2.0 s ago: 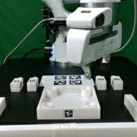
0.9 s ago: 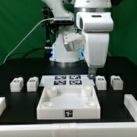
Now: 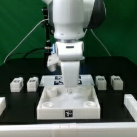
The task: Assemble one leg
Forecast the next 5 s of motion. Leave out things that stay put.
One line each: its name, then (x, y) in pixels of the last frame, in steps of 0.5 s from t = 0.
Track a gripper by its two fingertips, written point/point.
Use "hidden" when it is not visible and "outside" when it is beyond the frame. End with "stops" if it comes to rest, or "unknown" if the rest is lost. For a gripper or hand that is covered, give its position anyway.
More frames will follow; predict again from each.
white square tabletop: (69, 102) (69, 102) (69, 105) (75, 107) (85, 109) (101, 112) (104, 112) stops
gripper: (71, 92)/(70, 83) (69, 97)/(69, 87) (69, 92)/(69, 91) (69, 92)/(69, 91) (81, 95)/(81, 95) (96, 98)/(95, 97) (97, 98)/(97, 97) (97, 102)/(95, 94) (98, 104)/(94, 93) (98, 93)/(97, 84) (110, 81)/(121, 74)

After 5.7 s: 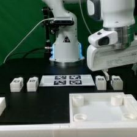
white table leg with tags: (117, 82) (117, 82) (117, 82) (117, 82) (116, 81) (116, 81) (117, 81) (118, 81) (119, 80) (120, 75) (117, 59)
gripper: (112, 80)/(131, 76) (115, 77)/(134, 74) (113, 78)/(132, 75) (114, 78)/(132, 76) (113, 78)/(130, 76) (111, 80)/(128, 78) (113, 81)/(127, 79) (116, 80)/(123, 79) (116, 80)/(123, 79) (117, 74)/(125, 73) (109, 57)/(119, 56)

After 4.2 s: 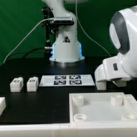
white table leg with tags: (119, 80) (121, 72) (115, 50) (118, 52) (120, 61) (128, 73) (131, 80) (131, 91) (131, 97) (131, 101) (131, 102)
gripper: (116, 79)/(124, 78) (117, 70)/(126, 68) (110, 46)/(120, 45) (111, 47)/(122, 45) (115, 60)/(126, 58) (122, 70)/(135, 68) (124, 74)/(136, 72) (122, 84)/(134, 82) (123, 92)/(135, 90) (123, 97)/(135, 95) (123, 96)/(135, 94)

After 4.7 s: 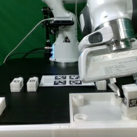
gripper: (123, 97)/(135, 94) (122, 96)/(134, 93) (123, 96)/(135, 94) (116, 97)/outside (115, 97)/outside (118, 79)/outside (122, 76)/outside (121, 78)/outside (112, 86)/outside (116, 93)/outside (123, 92)/outside

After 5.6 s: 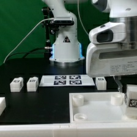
white table leg with tags: (133, 103) (130, 102) (131, 100) (132, 101) (132, 101) (132, 102) (127, 102) (127, 102) (129, 102) (131, 102) (131, 102)
gripper: (126, 92)/outside (127, 91)/outside (135, 90)/outside (135, 89)/outside (124, 91)/outside (117, 96)/outside (114, 98)/outside (120, 96)/(133, 97) (128, 95)/(135, 99) (132, 95)/(136, 100) (121, 95)/outside

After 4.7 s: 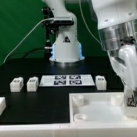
white table leg with tags: (131, 102) (131, 102) (131, 102) (130, 102) (129, 101) (129, 101) (129, 101) (129, 101) (129, 101) (130, 101) (130, 103)
gripper: (130, 94)/outside (119, 96)/outside (118, 97)/outside (126, 96)/outside (130, 95)/outside (133, 94)/(136, 99) (125, 93)/outside (120, 96)/outside (117, 97)/outside (125, 95)/outside (126, 95)/(135, 99)

